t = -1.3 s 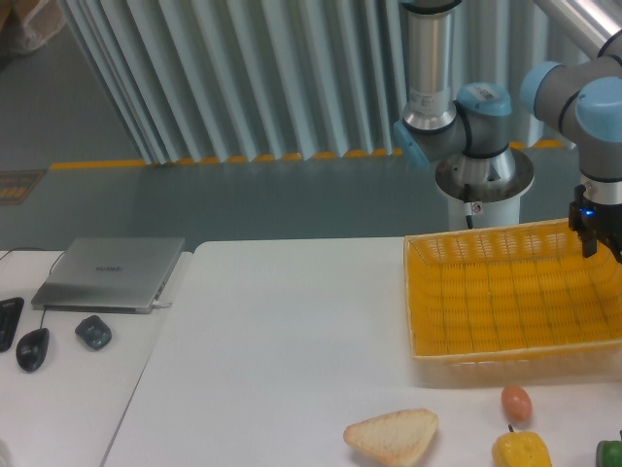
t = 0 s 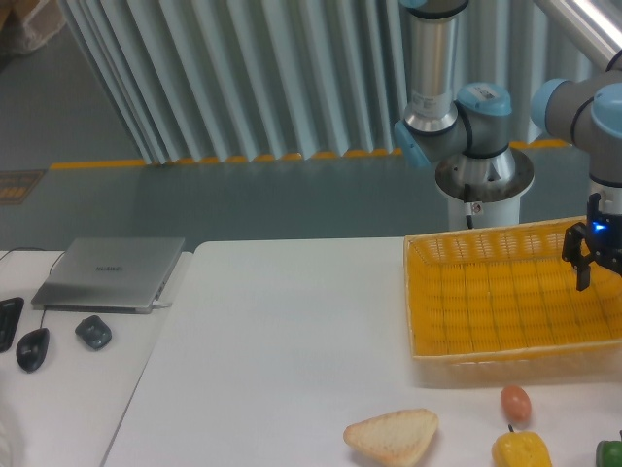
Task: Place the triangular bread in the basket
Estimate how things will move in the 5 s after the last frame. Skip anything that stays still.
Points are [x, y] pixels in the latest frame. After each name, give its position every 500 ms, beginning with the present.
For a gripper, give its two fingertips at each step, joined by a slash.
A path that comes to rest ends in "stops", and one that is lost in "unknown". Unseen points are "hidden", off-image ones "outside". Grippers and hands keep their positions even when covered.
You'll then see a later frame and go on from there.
triangular bread: [394, 436] [394, 436] [394, 436] [394, 436] [394, 436] [394, 436] [394, 436] [393, 435] [391, 432] [396, 402] [397, 365]
gripper: outside/[587, 287] outside/[567, 312] [495, 375]/[446, 349] [439, 421]/[398, 399] [401, 420]/[366, 398] [389, 422]/[356, 399] [401, 427]/[366, 404] [403, 431]/[371, 410] [396, 427]/[383, 420] [399, 405]/[392, 402] [407, 357]/[400, 353]

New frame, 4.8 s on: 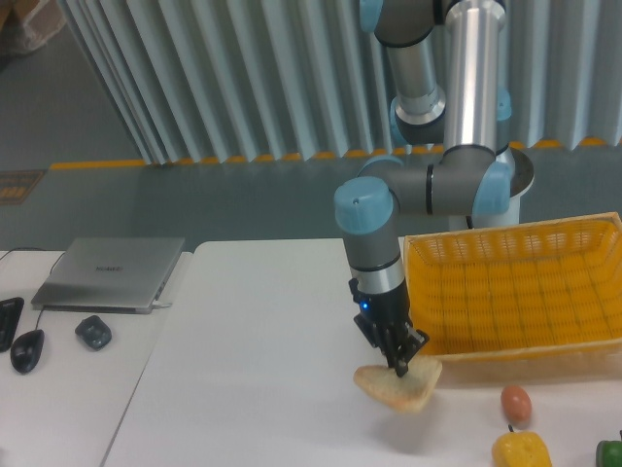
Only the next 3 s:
triangular bread: [399, 383] [395, 342] [416, 320] [471, 300] stops
gripper: [404, 374]/[397, 371] [399, 333]/[392, 330] [414, 312]/[407, 308] [468, 288]/[462, 282] [512, 299]/[481, 263] [512, 306]/[481, 270] [514, 320]/[481, 285]

